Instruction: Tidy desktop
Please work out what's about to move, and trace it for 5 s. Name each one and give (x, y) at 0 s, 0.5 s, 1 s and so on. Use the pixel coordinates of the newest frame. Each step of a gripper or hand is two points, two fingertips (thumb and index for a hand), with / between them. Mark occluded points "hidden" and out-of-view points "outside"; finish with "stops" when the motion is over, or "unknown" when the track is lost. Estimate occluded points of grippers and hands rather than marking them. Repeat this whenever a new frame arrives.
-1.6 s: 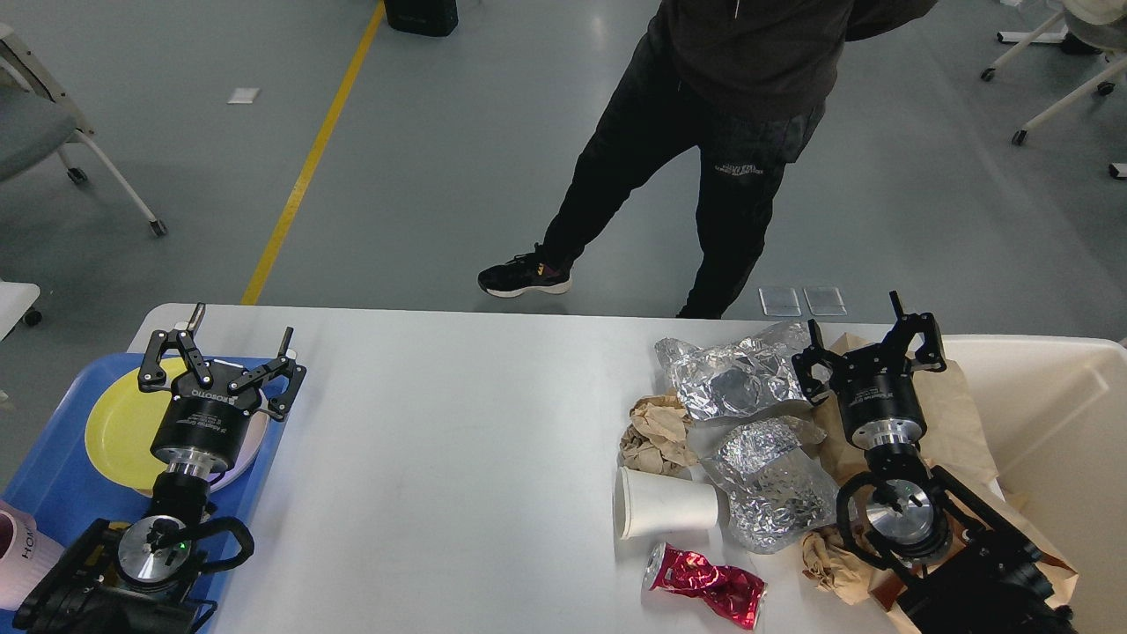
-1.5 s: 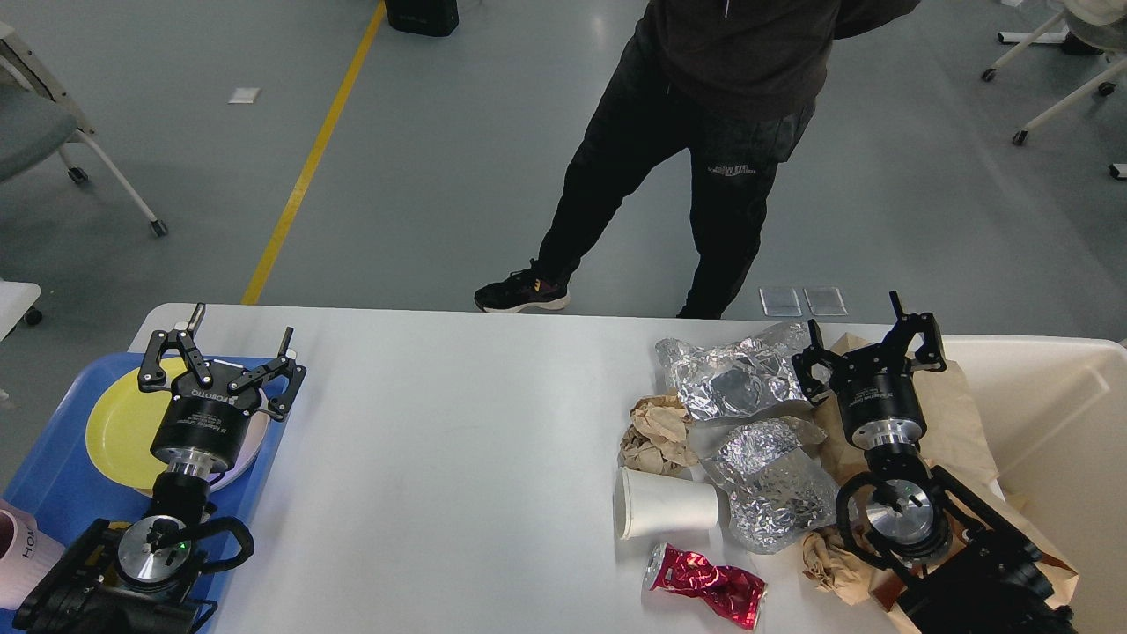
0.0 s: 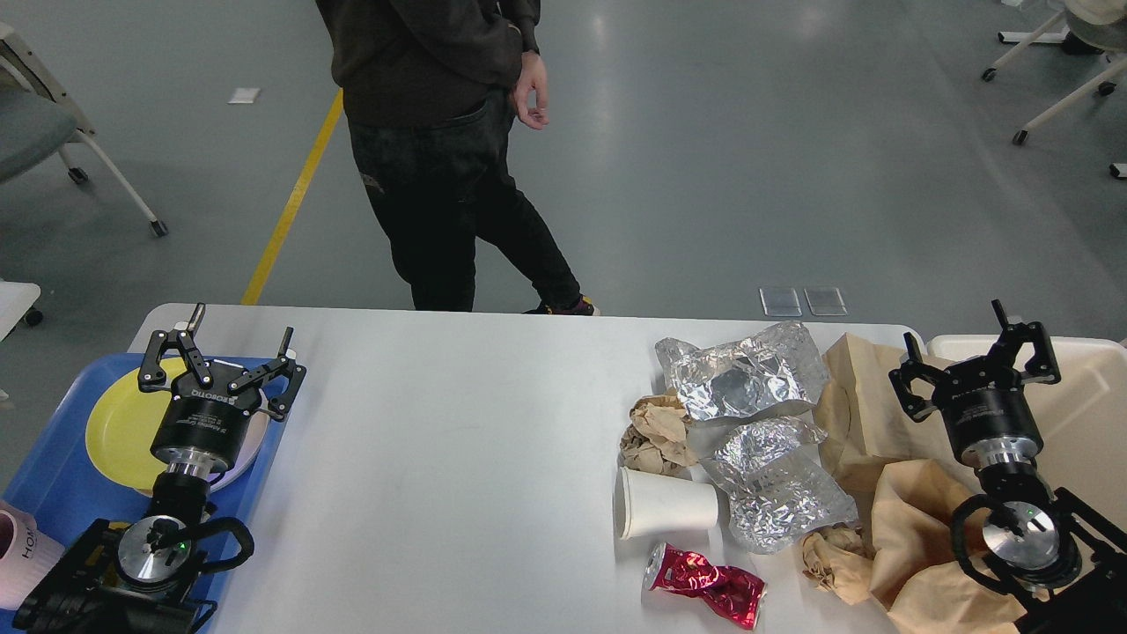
crumpled brown paper bag: (965, 553) (965, 553) (965, 553) (965, 553) (965, 553) (965, 553) (965, 553) (965, 553) (956, 560) (943, 570) (944, 574)
passer-by's hand: (541, 107)/(542, 127) (445, 87)/(448, 105) (351, 65)/(354, 80) (267, 47)/(272, 61) (190, 67)/(199, 82) (97, 60)/(110, 76) outside outside outside outside outside
robot's right gripper: (986, 297)/(906, 328) (974, 282)/(894, 313) (985, 195)/(914, 252) (889, 199)/(894, 269) (802, 298)/(882, 322) (962, 402)/(1096, 410) (964, 432)/(1091, 461) (982, 549)/(1087, 600) (938, 575)/(1019, 631) (957, 624)/(957, 624) (951, 631)/(951, 631)

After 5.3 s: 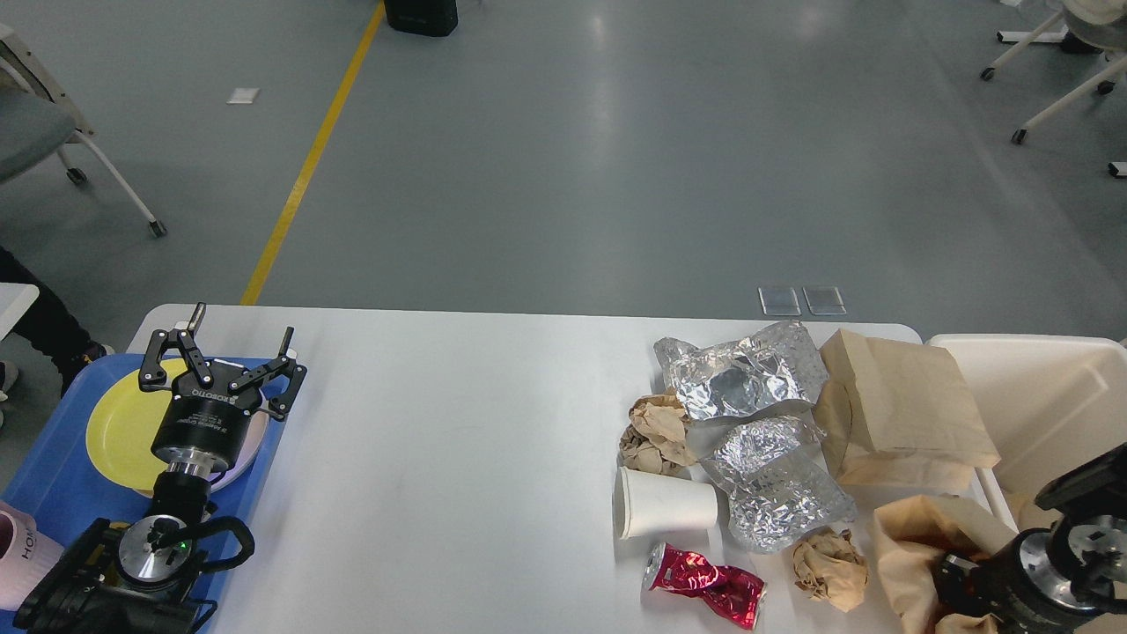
crumpled brown paper bag: (954, 574) (1043, 435) (1076, 399) (1084, 442) (1081, 506) (1085, 534) (1081, 552) (1074, 579) stops
robot's right gripper: outside (1079, 502)/(1079, 502) outside outside outside outside (1121, 537)/outside outside (1093, 378)/outside (900, 329)/(1004, 337) (848, 296)/(971, 301)

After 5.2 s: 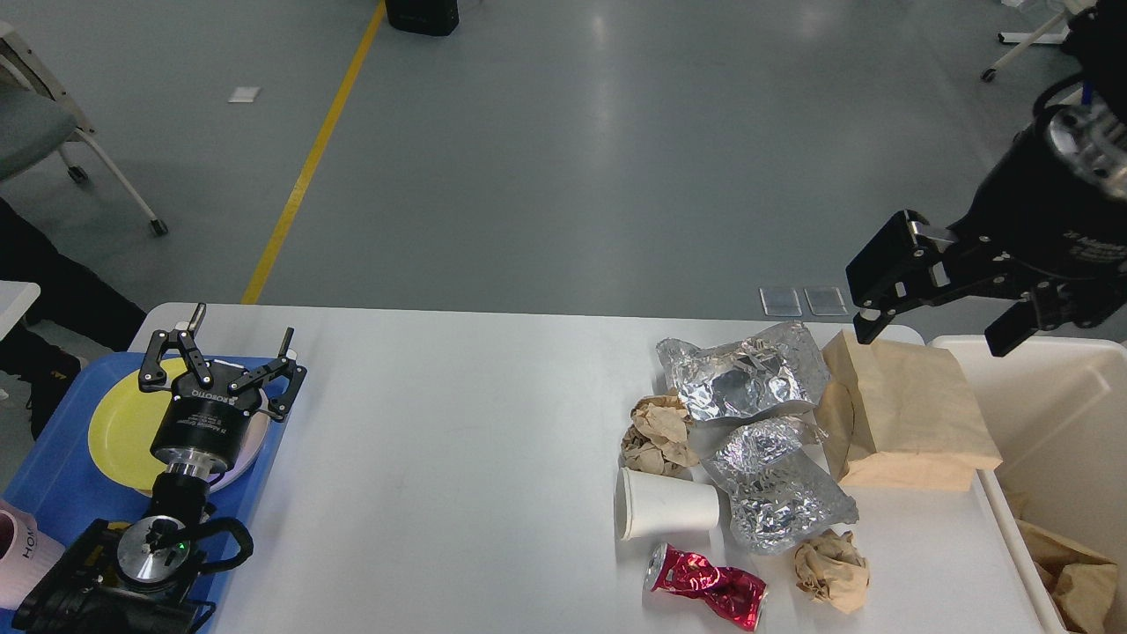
flat brown paper bag: (902, 414) (902, 414) (902, 414) (899, 417) (898, 425) (912, 434) (931, 430) (966, 380) (1040, 349) (1118, 378) (1120, 491)
robot's right gripper: (867, 343)/(988, 353) (905, 350)/(995, 381) (856, 415)/(934, 411) (846, 439)/(918, 433) (865, 442)/(877, 442) (906, 458)/(906, 458) (923, 461)/(923, 461) (921, 376)/(921, 376) (1018, 353)/(1018, 353) outside outside

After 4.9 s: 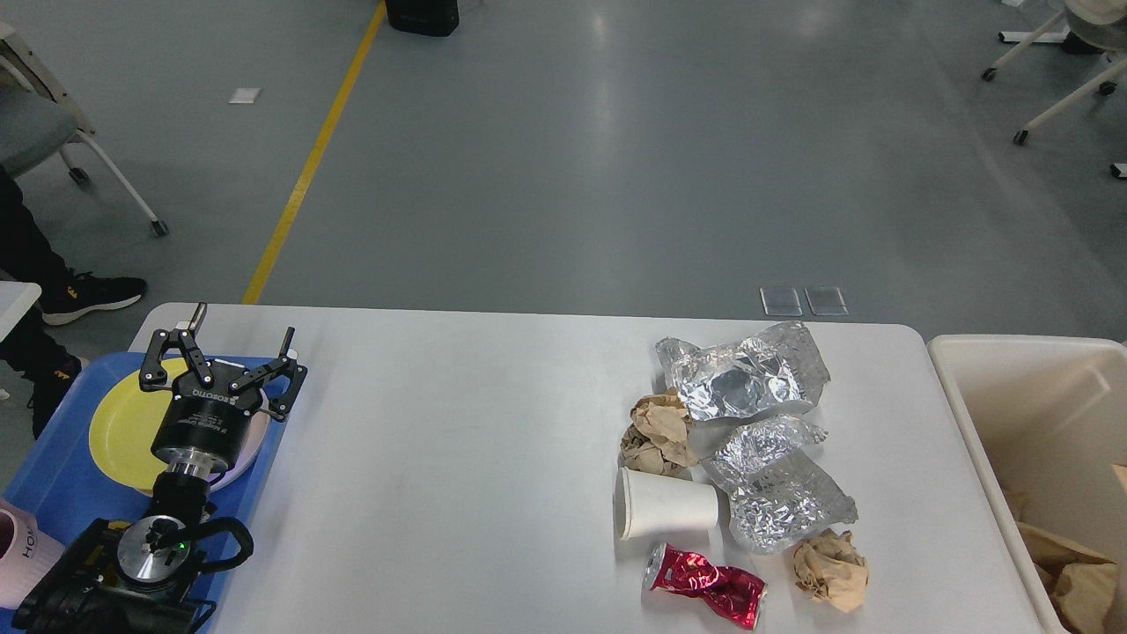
flat brown paper bag: (1124, 483) (1102, 521) (1085, 526) (1073, 548) (1068, 555) stops
robot's right gripper: outside (1102, 485)/(1102, 485) (1083, 525)/(1085, 527) (1063, 491)/outside (1072, 464)/outside (979, 384)/(1070, 407) (892, 348)/(1010, 348) (848, 376)/(963, 385) (848, 432)/(939, 453) (806, 502)/(883, 523) (813, 492)/(884, 516)

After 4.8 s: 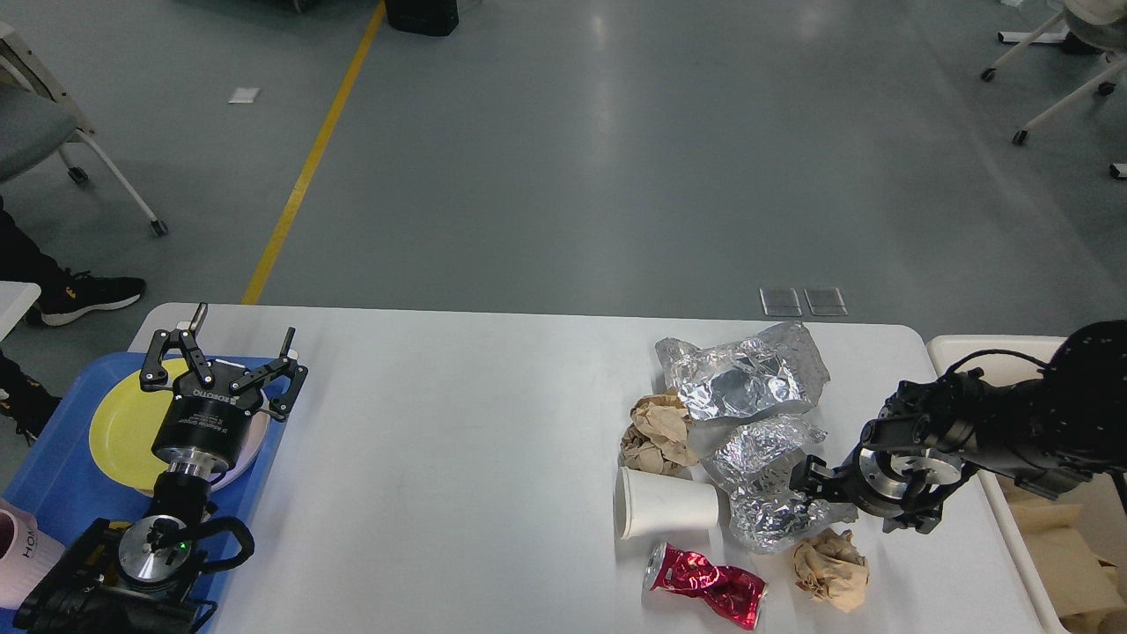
crumpled aluminium foil sheet: (777, 483) (780, 476) (784, 479) (790, 480) (789, 486) (823, 469) (885, 423) (940, 383) (1028, 386) (1109, 398) (1073, 483)
robot's right gripper: (810, 501)/(882, 524) (818, 470)/(889, 486) (789, 479)/(846, 475) (809, 484)/(821, 483) (813, 504)/(813, 504) (845, 487)/(845, 487) (932, 411)/(932, 411) (972, 412)/(972, 412) (1107, 403)/(1107, 403) outside (1110, 521)/(1110, 521)

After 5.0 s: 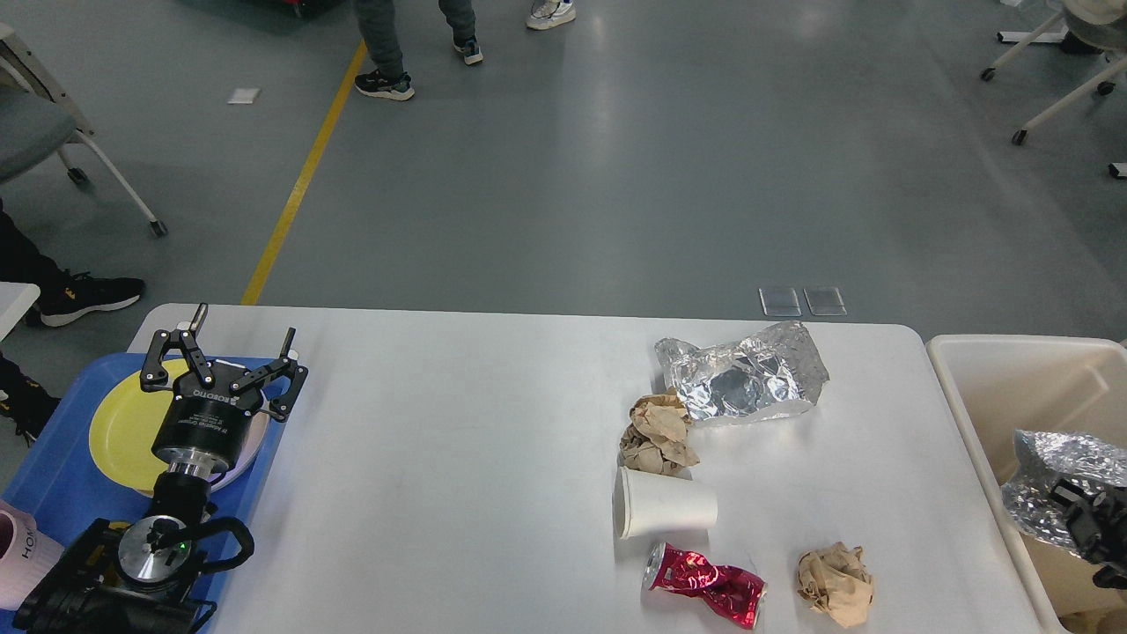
crumpled aluminium foil sheet: (1069, 491) (1081, 493) (1041, 490) (1006, 465) (1009, 465) (1006, 465) (1006, 465) (1006, 465) hidden hidden hidden
robot's right gripper: (1108, 522)/(1108, 522) (1114, 512)/outside (1109, 481)/outside (1056, 438)/outside (912, 354)/(1017, 351) (894, 353)/(1015, 362) (875, 336)/(972, 367) (788, 348)/(836, 409) (742, 379)/(776, 434) (747, 404)/(765, 436) (754, 424)/(756, 427)

